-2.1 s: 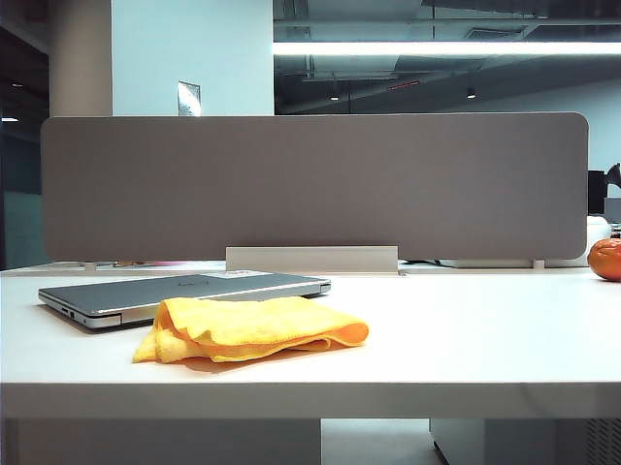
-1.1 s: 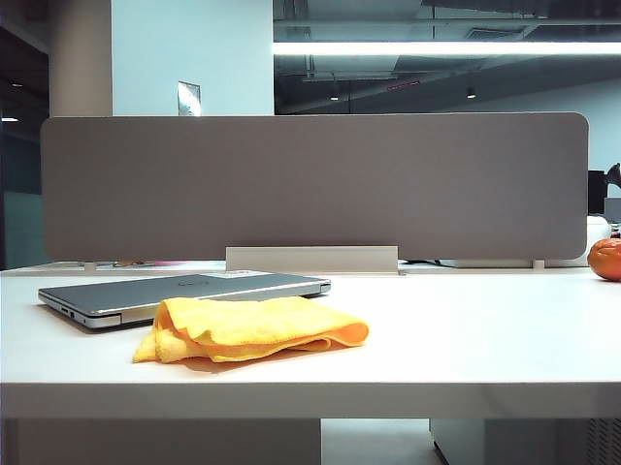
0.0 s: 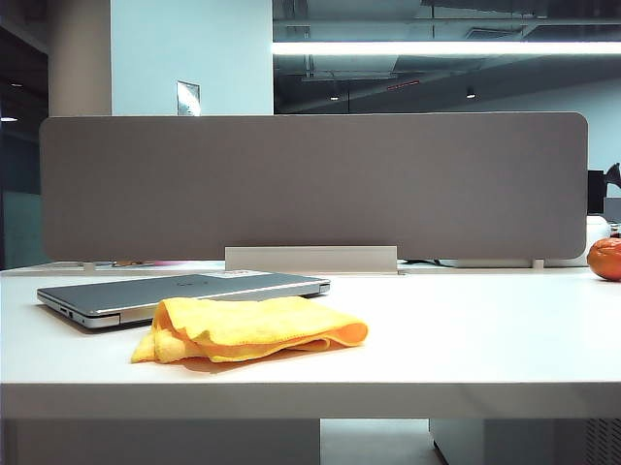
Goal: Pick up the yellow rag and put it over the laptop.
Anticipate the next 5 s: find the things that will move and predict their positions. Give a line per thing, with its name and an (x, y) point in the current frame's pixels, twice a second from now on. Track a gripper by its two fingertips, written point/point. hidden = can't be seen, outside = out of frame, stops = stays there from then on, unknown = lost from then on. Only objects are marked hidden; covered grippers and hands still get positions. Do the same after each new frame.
yellow rag: (250, 329) (250, 329) (250, 329) (250, 329) (262, 330) (287, 320) (297, 281) (254, 193) (194, 232) (199, 270) (193, 274)
robot's left gripper: outside (2, 81)/(3, 80) (94, 182)/(128, 165) (150, 278)/(207, 262) (134, 338)/(210, 315) (210, 341)/(224, 338) (265, 236)/(267, 235) (234, 138)/(236, 138) (187, 195)/(189, 194) (124, 267)/(170, 267) (99, 206)/(153, 206)

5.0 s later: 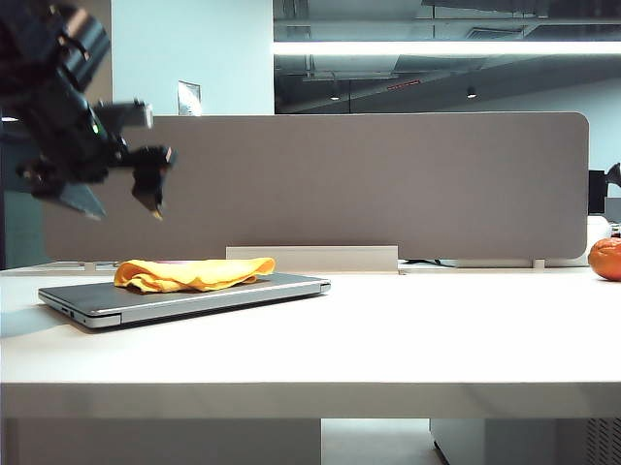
robot's left gripper: (101, 212)/(157, 212) (87, 134)/(88, 134) (40, 112)/(41, 112) outside outside outside outside outside outside outside outside

